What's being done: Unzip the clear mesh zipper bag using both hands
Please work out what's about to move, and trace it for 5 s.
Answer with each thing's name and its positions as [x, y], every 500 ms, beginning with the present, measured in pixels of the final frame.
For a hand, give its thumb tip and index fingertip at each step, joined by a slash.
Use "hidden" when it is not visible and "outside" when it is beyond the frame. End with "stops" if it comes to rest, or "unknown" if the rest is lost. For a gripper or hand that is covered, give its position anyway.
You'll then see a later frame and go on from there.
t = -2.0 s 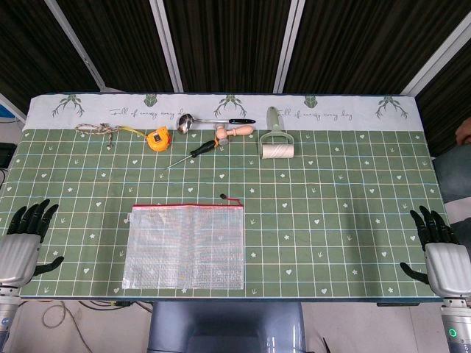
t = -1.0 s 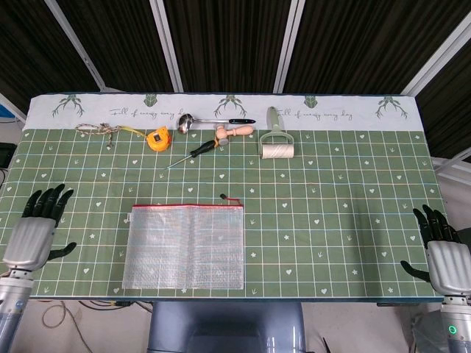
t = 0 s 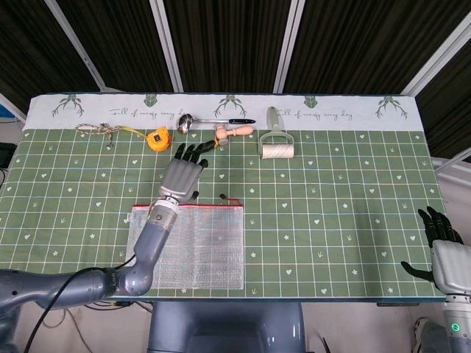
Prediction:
clear mesh bag with red zipper: [185, 247] [185, 247] [185, 247] [185, 247] [185, 247] [185, 247] [186, 246] [194, 238] [201, 234] [207, 232] [210, 229]
left robot hand: [197, 193]/[206, 162] [222, 196]/[228, 171] [227, 197]/[235, 182] [224, 197]/[233, 185] [224, 196]/[229, 190] [224, 196]/[228, 191] [235, 191]/[239, 182] [246, 182]/[250, 171] [252, 179]/[256, 171] [257, 176]/[260, 168] [258, 174]/[260, 167]
right robot hand: [401, 263]/[419, 210] [400, 263]/[419, 210] [401, 263]/[420, 210] [400, 263]/[420, 211] [400, 263]/[420, 211] [400, 264]/[419, 212] [399, 266]/[418, 214] [386, 252]/[403, 213] [345, 218]/[356, 190] [294, 204]/[302, 185] [273, 197]/[279, 182]

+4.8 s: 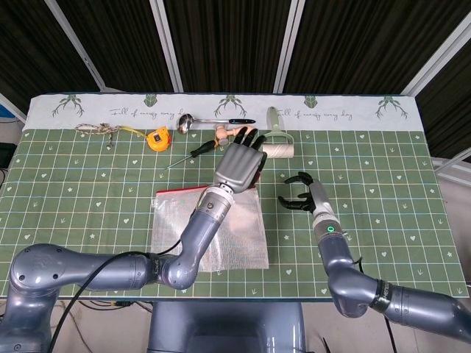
clear mesh bag with red zipper: [209, 229] [211, 229] [213, 228] [213, 228] [213, 228] [213, 228] [214, 227] [216, 224] [223, 220] [225, 212] [223, 202]
left robot hand: [258, 174]/[261, 168] [258, 173]/[260, 167] [258, 173]/[260, 167] [258, 173]/[260, 167] [258, 172]/[260, 167] [255, 172]/[256, 167] [243, 173]/[245, 167] [229, 172]/[231, 167] [222, 173]/[224, 169] [204, 171]/[206, 167] [175, 167]/[177, 163]
right robot hand: [279, 197]/[285, 182] [264, 197]/[269, 183] [254, 195]/[259, 184] [253, 192]/[258, 185] [255, 191]/[259, 186] [255, 190]/[259, 186] [253, 188]/[257, 184] [253, 185]/[256, 181] [257, 179]/[260, 176] [269, 173]/[272, 170] [280, 170]/[283, 168]

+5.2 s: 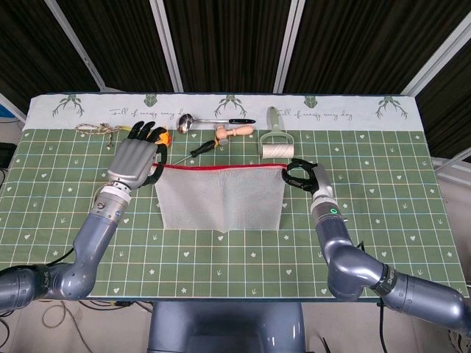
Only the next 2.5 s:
clear mesh bag with red zipper: [222, 198] [224, 191] [226, 188] [227, 189] [224, 201] [224, 201]
left robot hand: [161, 166]/[163, 162] [147, 160]/[149, 156] [139, 156]/[140, 152] [135, 156]/[133, 151] [137, 182]/[141, 128] [107, 215]/[106, 162]
right robot hand: [283, 170]/[287, 167] [290, 168]/[294, 165] [294, 167]/[297, 164] [295, 169]/[299, 166] [281, 190]/[309, 152] [319, 212]/[339, 160]

